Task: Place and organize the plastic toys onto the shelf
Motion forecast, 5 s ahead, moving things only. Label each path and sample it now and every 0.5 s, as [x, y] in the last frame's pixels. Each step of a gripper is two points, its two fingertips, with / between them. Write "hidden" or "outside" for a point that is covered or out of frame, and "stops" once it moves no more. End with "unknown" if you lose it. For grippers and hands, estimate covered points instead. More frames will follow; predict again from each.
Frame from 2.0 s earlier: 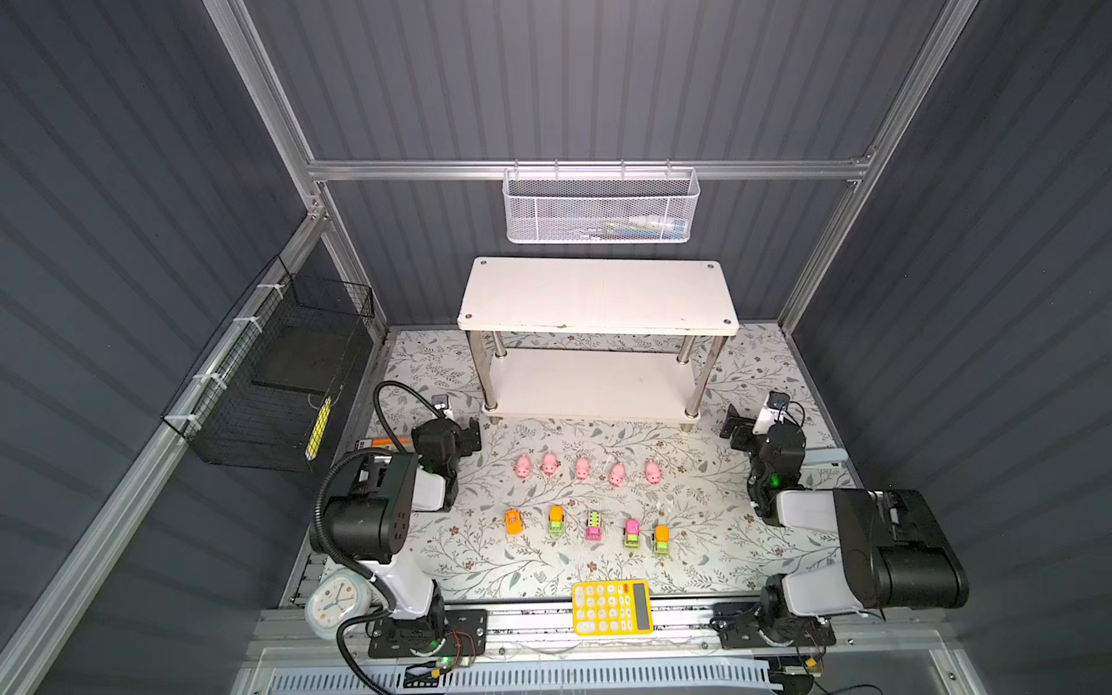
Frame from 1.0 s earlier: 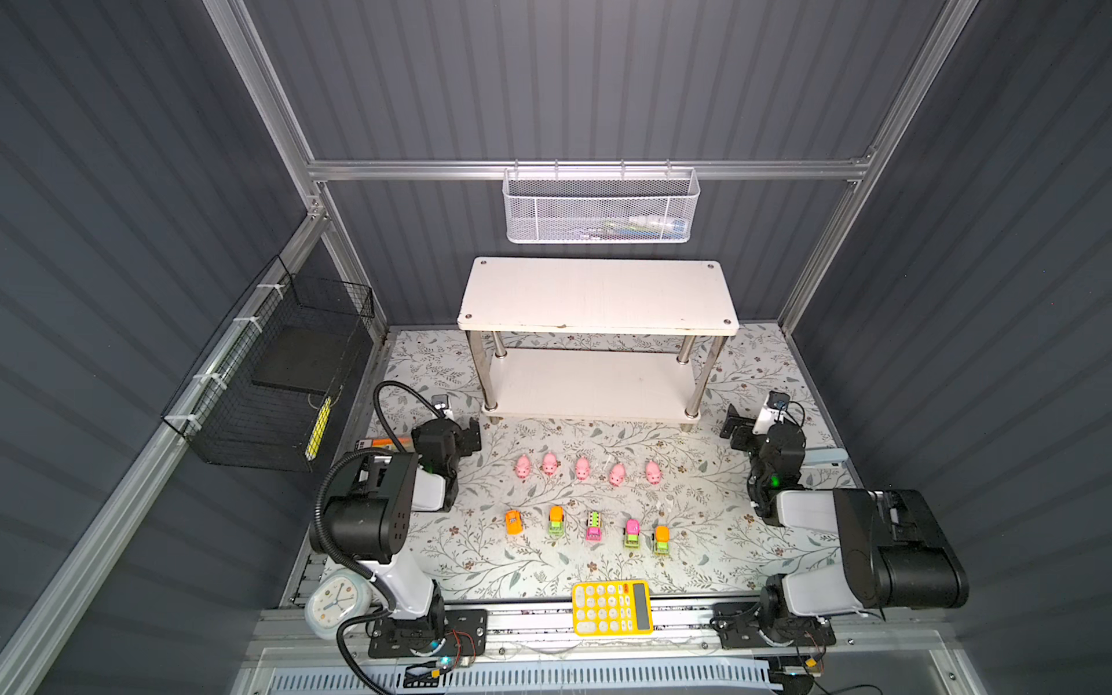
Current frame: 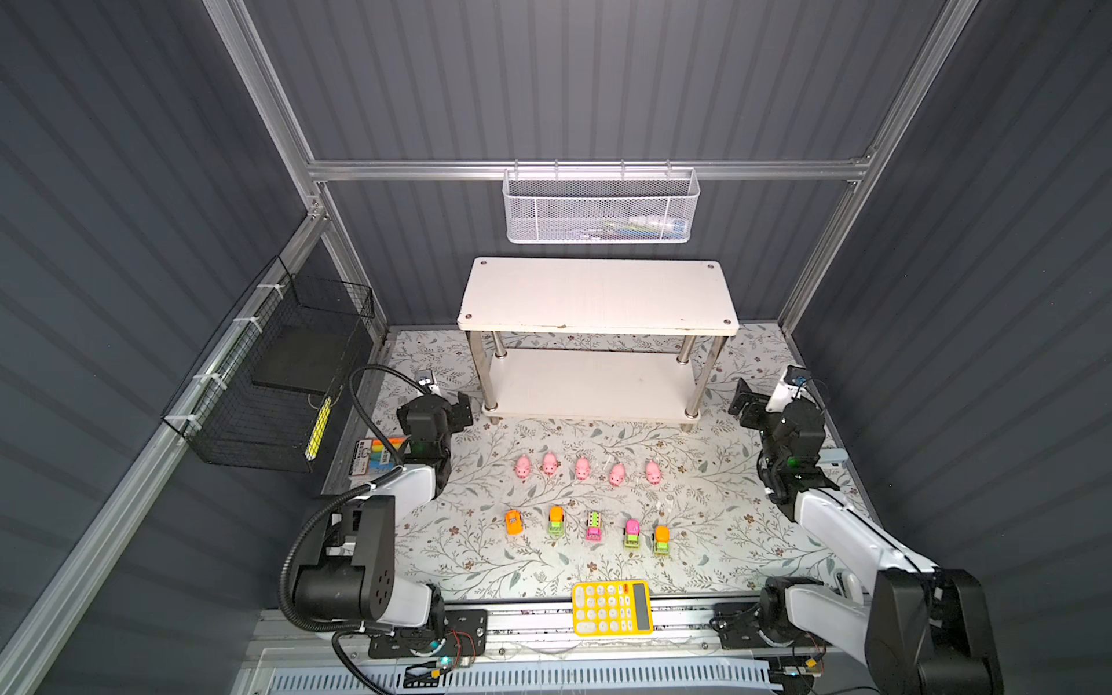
robot's left gripper: [415, 402]/[458, 394] [430, 413]/[473, 399] [429, 427]/[471, 410] [431, 428]/[473, 411] stops
robot's right gripper: [739, 381]/[785, 390] [679, 438]/[723, 442] [659, 502]/[700, 502] [650, 534]/[684, 533] [651, 544]/[681, 542] [650, 541]/[672, 540] [649, 544]/[668, 543] [658, 539]/[671, 538] [661, 452]/[674, 451] [661, 418]/[673, 417] [657, 403]/[669, 402]

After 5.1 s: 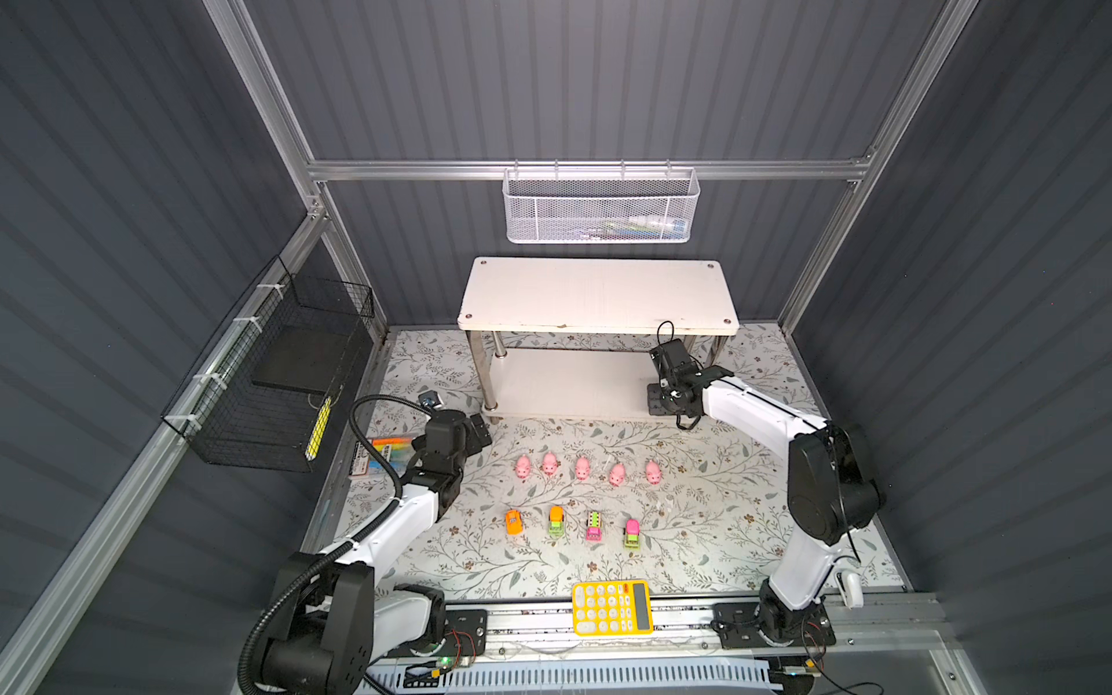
robot's right gripper: [657, 402]/[669, 401] [656, 397]/[668, 397] [654, 390]/[667, 390] [651, 392]/[670, 391] [647, 397]/[675, 397] [645, 408]/[676, 408] [625, 468]/[659, 463] [620, 516]/[654, 510] [617, 538]/[650, 532] [618, 542]/[641, 538] [624, 540]/[636, 538]

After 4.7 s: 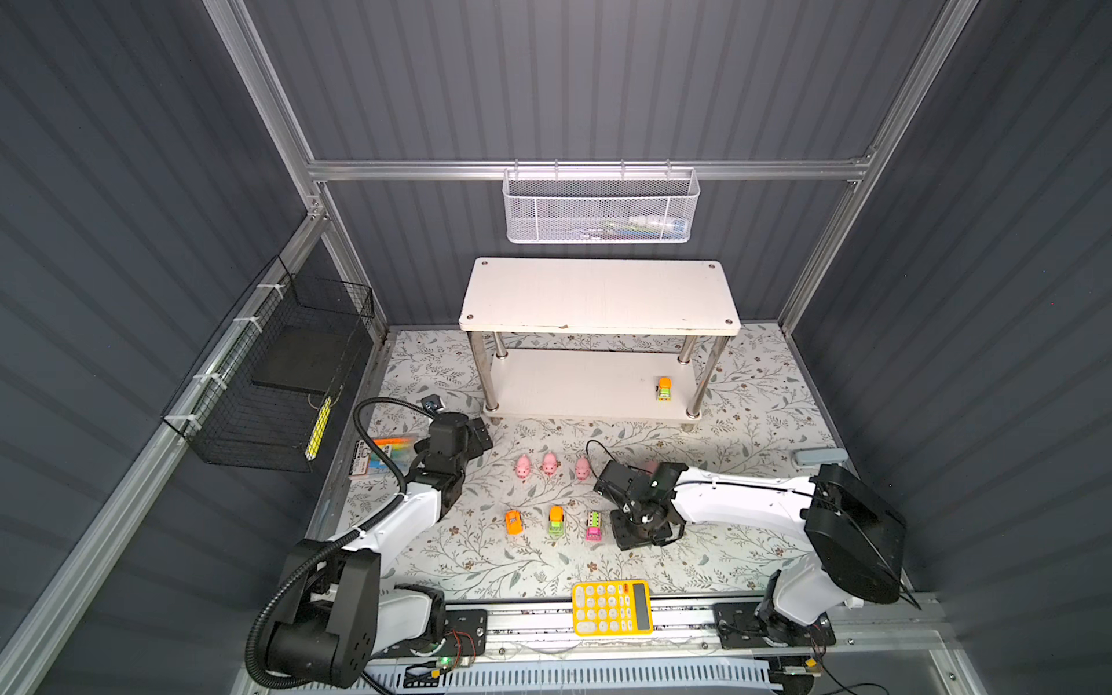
robot's right gripper: [620, 541]/[639, 537] [624, 539]/[636, 537] [630, 515]/[643, 514] [627, 438]/[640, 437] [627, 406]/[639, 406] [629, 395]/[640, 395] stops

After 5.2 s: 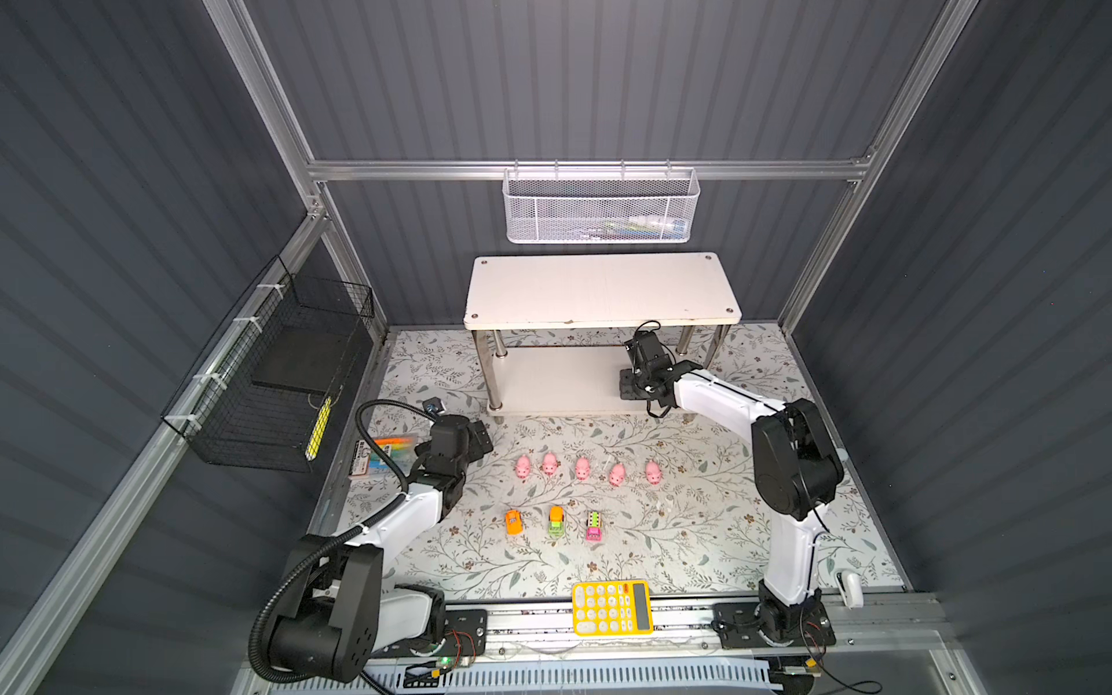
robot's right gripper: [626, 384]/[638, 384] [626, 387]/[647, 387] [631, 397]/[656, 397] [601, 472]/[627, 465] [589, 523]/[615, 514] [585, 539]/[610, 529] [578, 536]/[603, 526] [586, 535]/[603, 527] [590, 533]/[605, 526] [590, 517]/[605, 511] [592, 499]/[607, 494]

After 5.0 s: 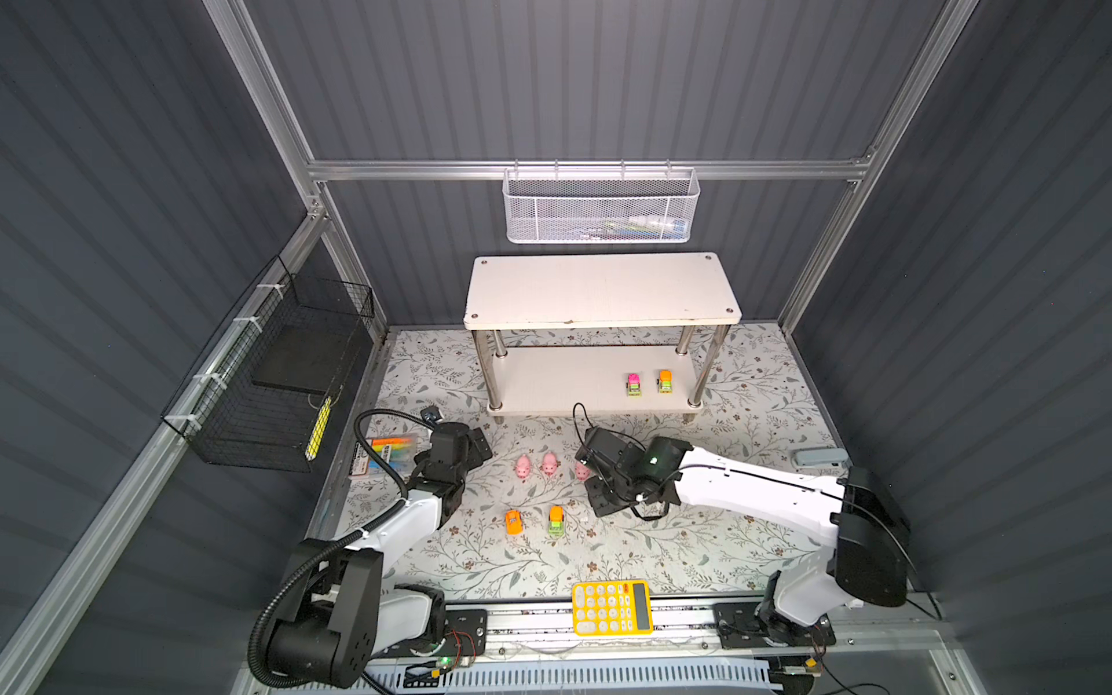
robot's left gripper: [438, 451]/[477, 434] [438, 451]/[478, 434] [438, 452]/[478, 435] [439, 454]/[478, 437] [440, 455]/[479, 439] [440, 455]/[480, 438] [440, 455]/[480, 439] [440, 449]/[480, 432] [464, 458]/[506, 447] [482, 507]/[526, 496] [489, 524]/[527, 513]
robot's right gripper: [592, 499]/[607, 494] [591, 440]/[607, 436] [596, 400]/[611, 398] [591, 392]/[605, 391] [592, 390]/[606, 390] [592, 391]/[608, 390] [592, 388]/[613, 388] [599, 396]/[622, 395] [605, 424]/[630, 419] [642, 463]/[669, 460] [649, 483]/[676, 481]

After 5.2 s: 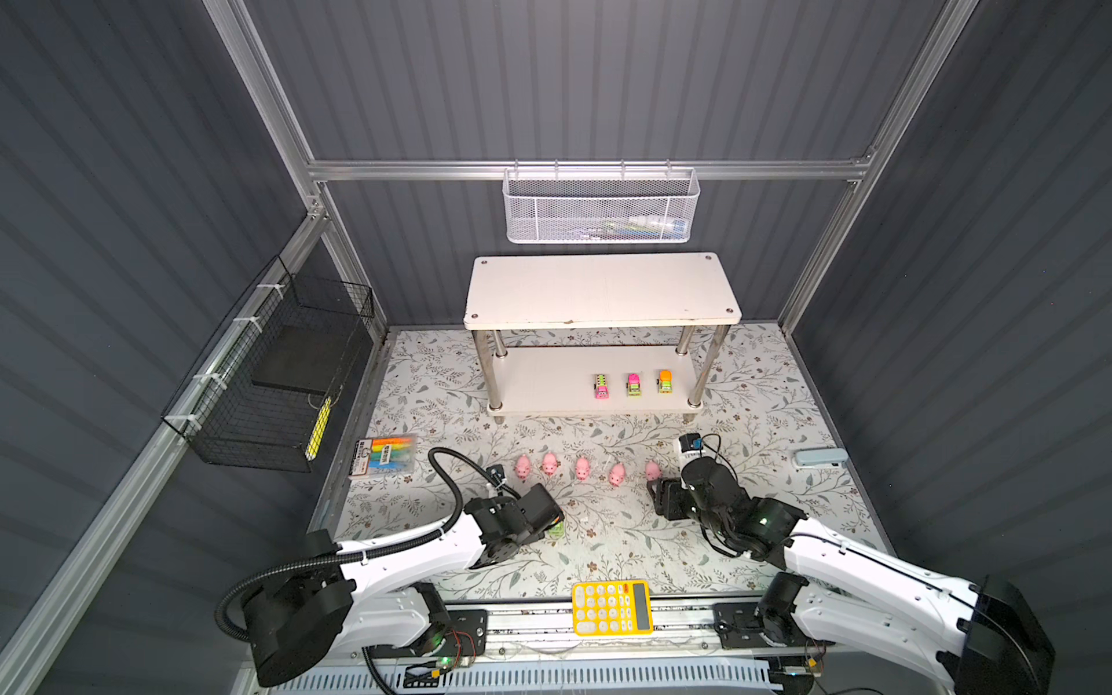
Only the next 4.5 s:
robot's left gripper: [493, 528]/[530, 518] [496, 528]/[526, 518] [499, 530]/[524, 522] [504, 525]/[521, 519] [505, 526]/[519, 522] [507, 523]/[520, 520] [539, 473]/[553, 472] [565, 425]/[578, 426] [571, 403]/[584, 404] [561, 388]/[573, 389]

